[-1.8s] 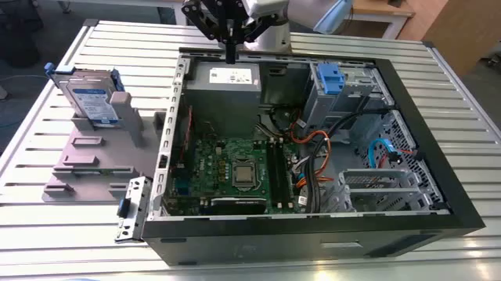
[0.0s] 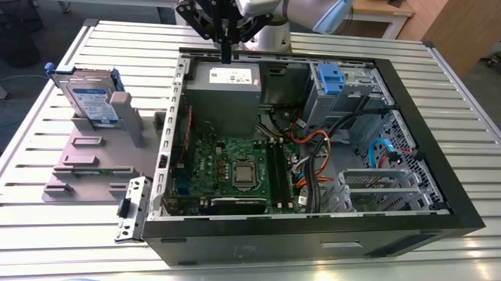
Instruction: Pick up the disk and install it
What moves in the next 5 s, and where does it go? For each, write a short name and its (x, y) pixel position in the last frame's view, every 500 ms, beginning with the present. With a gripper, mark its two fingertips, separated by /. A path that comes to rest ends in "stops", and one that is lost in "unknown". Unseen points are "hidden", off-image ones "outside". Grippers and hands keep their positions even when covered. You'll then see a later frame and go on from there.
gripper: (227, 60)/(227, 60) (225, 60)/(224, 60) (223, 60)/(223, 60) (222, 60)/(222, 60) (221, 60)/(221, 60) (220, 60)/(220, 60) (219, 60)/(219, 60) stops

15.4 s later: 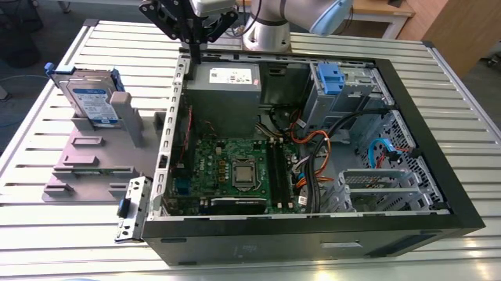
gripper: (199, 60)/(198, 60) (198, 60)/(198, 60) (197, 60)/(197, 60) (194, 60)/(193, 60) (193, 60)/(192, 60) (192, 60)/(192, 60) (191, 60)/(191, 60) stops

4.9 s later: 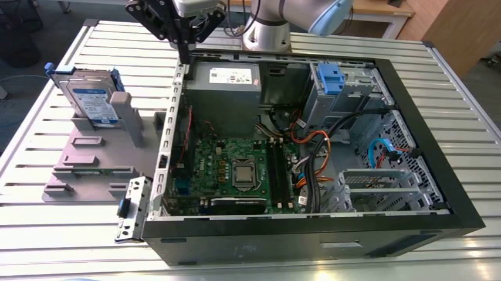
gripper: (188, 61)/(188, 61) (187, 61)/(187, 61) (186, 61)/(186, 61) (186, 61)/(185, 61) (185, 61)/(185, 61) (184, 61)/(184, 61) (183, 61)/(183, 61) (182, 61)/(182, 61) (182, 61)/(181, 61) (181, 61)/(180, 61) (161, 62)/(161, 61)

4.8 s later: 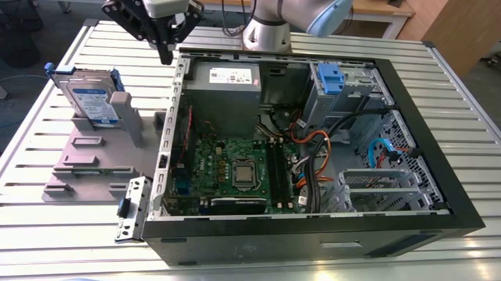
gripper: (171, 61)/(170, 61) (161, 62)/(161, 61) (160, 62)/(160, 61) (159, 62)/(159, 62) (159, 62)/(158, 62) (158, 62)/(157, 62) stops

